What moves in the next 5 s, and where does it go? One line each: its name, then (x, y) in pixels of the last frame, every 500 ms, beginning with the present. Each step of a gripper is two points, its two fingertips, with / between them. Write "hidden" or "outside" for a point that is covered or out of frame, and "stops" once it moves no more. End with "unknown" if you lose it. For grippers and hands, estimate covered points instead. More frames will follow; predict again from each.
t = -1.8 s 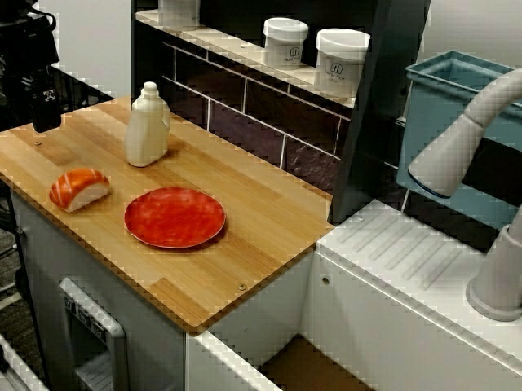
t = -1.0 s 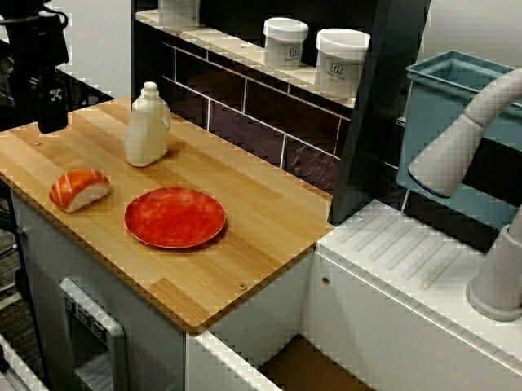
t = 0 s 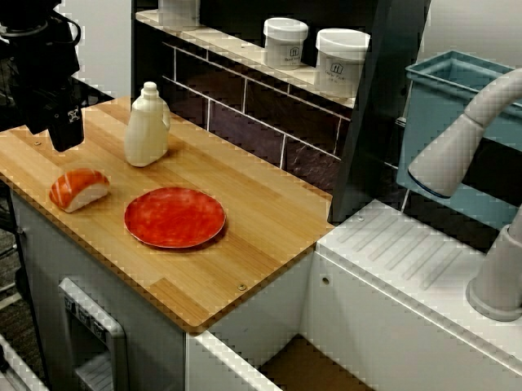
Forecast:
salmon sushi toy: (80, 189) (80, 189) (80, 189) (80, 189) (80, 187) (79, 184) (80, 180) (80, 169) (83, 134) (90, 127) (106, 146)
black robot gripper: (38, 129)/(69, 147) (51, 138)/(82, 153) (52, 153)/(84, 171) (54, 164)/(85, 181) (53, 167)/(85, 183) (52, 169)/(84, 184) (57, 169)/(88, 186) (64, 164)/(91, 181) (70, 130)/(87, 144) (77, 122)/(88, 136) (91, 139)/(100, 155)

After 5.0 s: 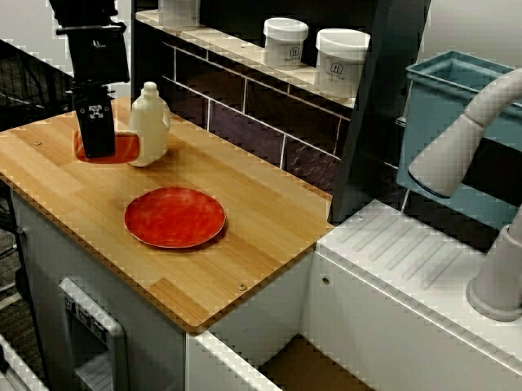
salmon sushi toy: (106, 146) (129, 170) (140, 186) (150, 202) (161, 208) (169, 206) (165, 206) (168, 208) (176, 209) (177, 214) (179, 213)
black robot gripper: (91, 139)/(100, 155) (116, 162)/(121, 177) (131, 177)/(132, 193) (143, 192)/(142, 209) (153, 197)/(156, 214) (158, 195)/(164, 211) (154, 194)/(159, 211) (157, 195)/(163, 212) (165, 196)/(172, 213) (165, 198)/(176, 211) (166, 197)/(177, 209)

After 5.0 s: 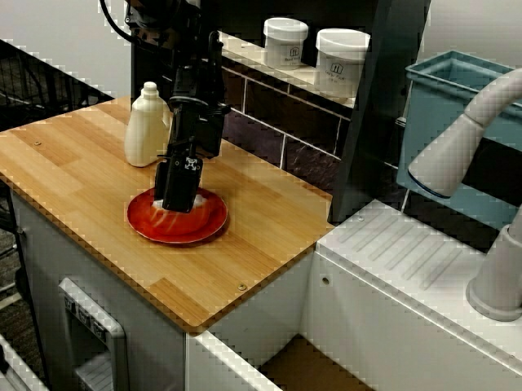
black robot gripper: (166, 197)/(177, 209) (162, 196)/(173, 211) (157, 190)/(168, 201) (156, 195)/(167, 208) (156, 198)/(166, 212) (159, 198)/(170, 212) (161, 195)/(173, 208) (160, 194)/(173, 206) (159, 197)/(172, 210) (162, 201)/(175, 215) (165, 204)/(178, 218)

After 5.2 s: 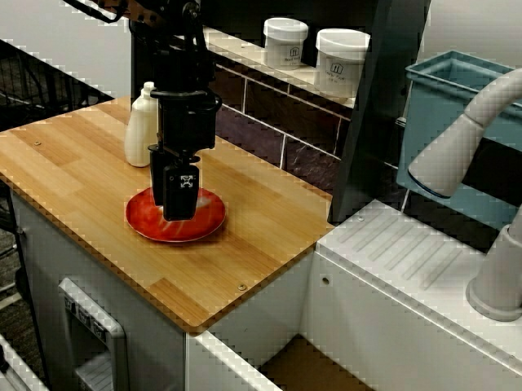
black robot gripper: (166, 204)/(179, 218) (163, 203)/(178, 216) (160, 202)/(177, 215) (157, 200)/(174, 215) (147, 179)/(166, 187) (130, 146)/(152, 156) (110, 114)/(134, 125) (102, 97)/(128, 108) (108, 94)/(135, 105) (118, 101)/(144, 114) (128, 114)/(154, 128)

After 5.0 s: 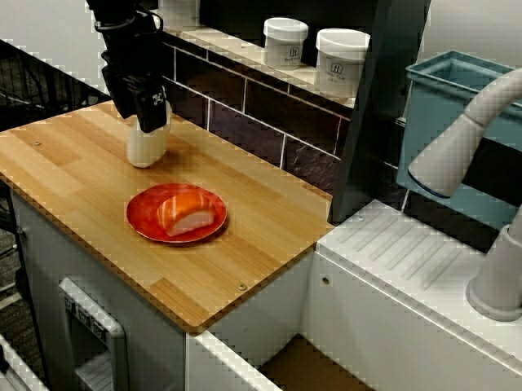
salmon sushi toy: (185, 213) (185, 213) (185, 213) (185, 213) (185, 213) (185, 213) (185, 213) (185, 213) (185, 213) (185, 213) (179, 204)
cream plastic bottle: (150, 129) (176, 147) (201, 165) stops
black robot gripper: (128, 114)/(154, 128) (130, 118)/(157, 132) (132, 121)/(159, 135) (134, 125)/(161, 139) (144, 135)/(171, 149) (146, 142)/(168, 156) (148, 161)/(166, 178) (154, 176)/(173, 200) (160, 188)/(183, 217) (166, 199)/(192, 234) (162, 195)/(186, 226)

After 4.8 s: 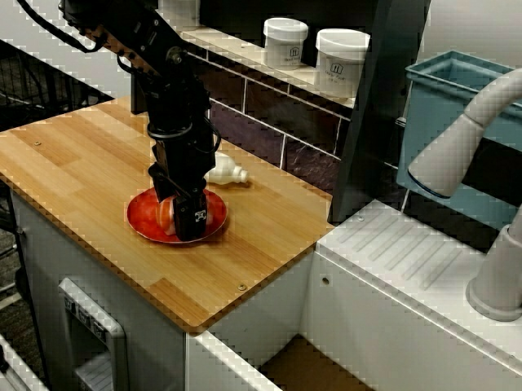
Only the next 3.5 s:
salmon sushi toy: (185, 213) (171, 190) (146, 132) (120, 89) (101, 94) (98, 123) (92, 143) (90, 152)
black robot gripper: (167, 204)/(192, 237) (154, 181)/(178, 209) (129, 126)/(154, 149) (102, 86)/(128, 104) (82, 90)/(110, 109) (82, 119)/(107, 139) (82, 127)/(108, 145) (86, 125)/(110, 141)

